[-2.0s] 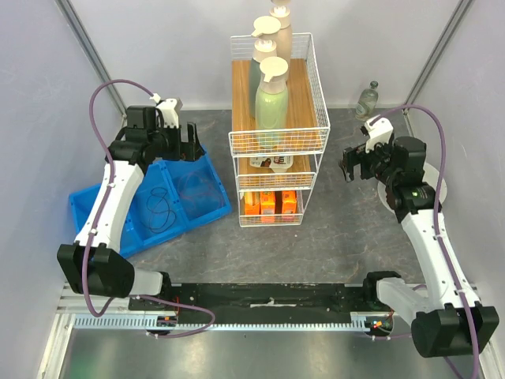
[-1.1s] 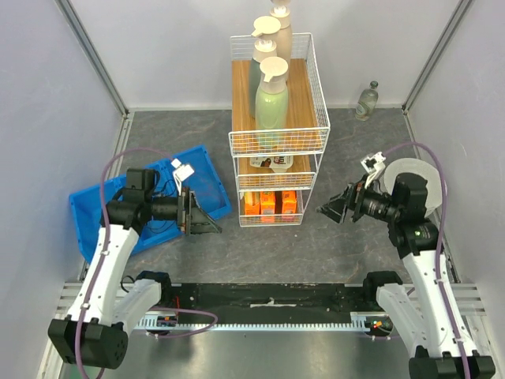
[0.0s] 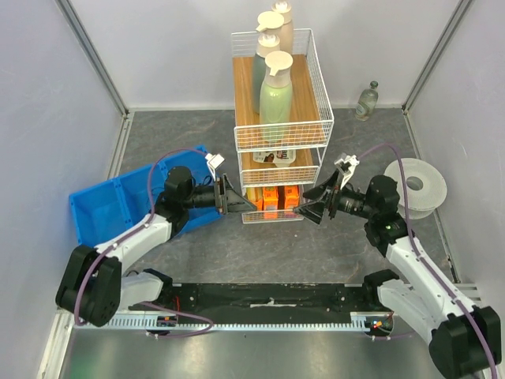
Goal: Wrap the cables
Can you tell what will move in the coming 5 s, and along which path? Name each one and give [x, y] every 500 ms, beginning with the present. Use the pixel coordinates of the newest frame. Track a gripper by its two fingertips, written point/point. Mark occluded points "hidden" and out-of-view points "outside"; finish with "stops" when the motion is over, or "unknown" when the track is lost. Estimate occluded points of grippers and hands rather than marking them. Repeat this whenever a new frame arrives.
white wire shelf rack with wooden shelves: [279, 128] [282, 111] [287, 102] [292, 99] [299, 93] stops
robot's left gripper: [252, 208]/[256, 207] [263, 180]/[268, 179] [279, 153]/[283, 152] [288, 147]/[293, 146] [299, 138]/[304, 136] [278, 144]/[283, 141] [207, 147]/[222, 166] [201, 184]/[207, 197] [193, 169]/[200, 180] [181, 166]/[188, 177] [182, 171]/[188, 181]
robot's right gripper: [294, 208]/[303, 194] [303, 168]/[315, 158] [316, 139]/[329, 130] [321, 147]/[333, 137] [321, 161]/[333, 150] [321, 163]/[333, 152] [322, 178]/[337, 163] [316, 197]/[330, 178] stops

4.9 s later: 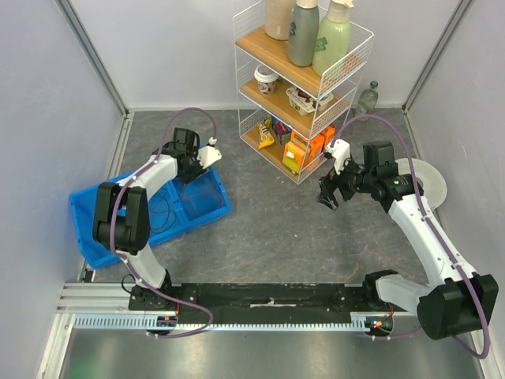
thin red cable: [197, 190] [197, 190] [197, 190] [197, 190] [197, 190] [199, 193] [199, 193] [199, 193] [196, 186] [199, 168] [224, 145]
robot's left gripper: [182, 170]/[188, 180] [184, 177]/[187, 184] [185, 181]/[185, 181] [186, 169]/[186, 169] [183, 160]/[190, 168] [178, 168]/[187, 179] [182, 173]/[190, 184] [187, 182]/[188, 183] [183, 163]/[183, 163] [197, 116]/[197, 116] [212, 68]/[212, 68]
robot's right gripper: [317, 198]/[332, 179] [317, 199]/[333, 180] [318, 200]/[333, 181] [318, 200]/[333, 181] [315, 199]/[329, 180] [316, 199]/[330, 179] [316, 199]/[330, 179] [316, 199]/[330, 179] [315, 197]/[329, 177] [297, 179]/[311, 154] [279, 176]/[290, 145]

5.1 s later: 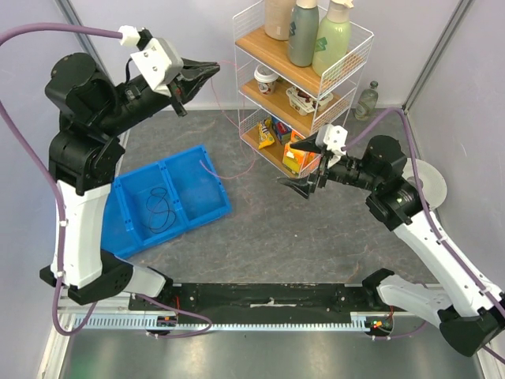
thin red cable: [232, 138] [261, 162] [272, 183] [276, 185] [279, 186] [271, 201] [273, 212] [270, 224] [268, 225] [263, 217] [263, 216]
robot's left gripper: [221, 65]/[221, 65] [261, 96]/[261, 96] [278, 120]/[278, 120] [281, 133]/[281, 133] [281, 138]/[281, 138] [265, 146]/[276, 157] [221, 149]/[224, 174] [252, 185]/[250, 201] [257, 196]/[257, 196] [251, 184]/[251, 184] [254, 181]/[254, 181]
robot's right gripper: [279, 178]/[290, 147] [297, 190]/[309, 155] [291, 221]/[286, 196] [283, 233]/[272, 219] [284, 223]/[278, 218] [273, 208]/[273, 208] [270, 197]/[270, 197] [258, 210]/[258, 210] [257, 211]/[257, 211] [266, 207]/[267, 200] [265, 196]/[265, 196]

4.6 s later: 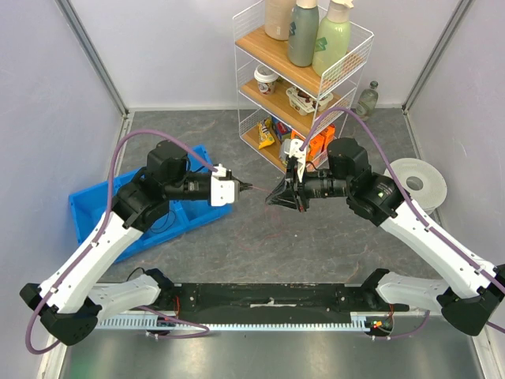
robot's left gripper: [253, 187]/[253, 187] [257, 179]/[257, 179] [262, 175]/[262, 175] [262, 168]/[262, 168] [259, 167]/[259, 167] [260, 169]/[260, 169] [261, 163]/[261, 163] [261, 160]/[261, 160] [253, 160]/[260, 166] [250, 159]/[255, 166] [266, 161]/[266, 161]
robot's right gripper: [266, 200]/[266, 200] [265, 195]/[265, 195] [259, 194]/[259, 194] [253, 196]/[253, 196] [261, 200]/[268, 175] [261, 184]/[268, 165] [250, 188]/[258, 167] [254, 174]/[259, 165] [257, 169]/[257, 169] [262, 166]/[262, 166] [258, 170]/[258, 170]

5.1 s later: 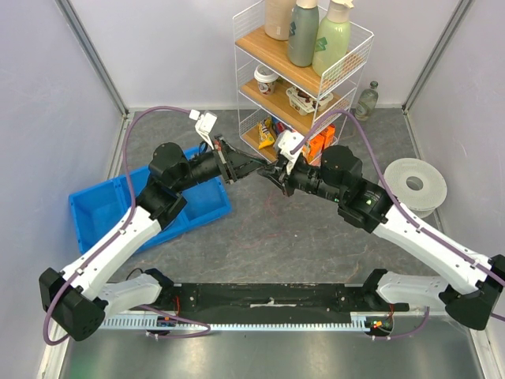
thin red cable: [268, 209] [276, 204] [318, 207] [356, 217] [375, 220] [375, 220] [370, 221] [346, 232] [318, 242] [307, 242] [305, 239]
white plastic spool: [413, 188] [413, 188] [413, 188] [413, 188] [413, 188] [413, 188] [402, 192] [370, 209] [338, 223] [327, 225] [326, 224]
robot's left gripper: [266, 161]/[266, 161] [259, 158]/[264, 165] [299, 195]/[302, 209] [311, 208]/[315, 221] [299, 207]/[303, 218] [286, 203]/[290, 213] [278, 204]/[283, 213] [263, 208]/[268, 212] [263, 212]/[269, 213] [291, 216]/[297, 213] [302, 220]/[308, 216]
robot's right gripper: [259, 170]/[259, 170] [290, 154]/[290, 154] [373, 144]/[373, 144] [410, 178]/[410, 178] [415, 187]/[415, 187] [417, 186]/[417, 186] [407, 185]/[407, 185] [359, 212]/[359, 212] [323, 222]/[323, 222] [323, 208]/[323, 208] [324, 202]/[324, 202]

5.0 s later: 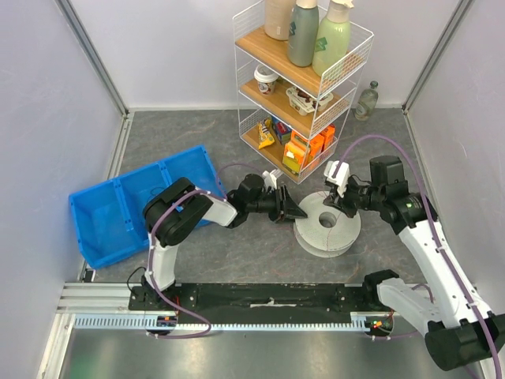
thin red cable: [305, 239] [307, 236] [301, 219] [319, 203] [354, 179] [324, 203] [318, 220] [314, 228] [311, 229] stops
white plastic spool: [327, 225] [319, 209] [287, 183] [261, 181] [265, 204] [257, 223] [258, 226] [258, 230] stops
robot's left gripper: [301, 220]/[307, 216] [308, 205]/[308, 205] [269, 182]/[269, 182] [246, 182]/[246, 182] [250, 211]/[250, 211] [244, 231]/[244, 231] [246, 233]/[246, 233] [247, 233]/[247, 233] [248, 237]/[248, 237] [245, 223]/[247, 241] [241, 203]/[246, 221]
robot's right gripper: [324, 202]/[324, 202] [326, 202]/[326, 202] [327, 192]/[327, 192] [352, 153]/[352, 153] [420, 90]/[420, 90] [318, 185]/[318, 185] [292, 214]/[292, 214] [282, 217]/[282, 217] [280, 221]/[280, 221] stops

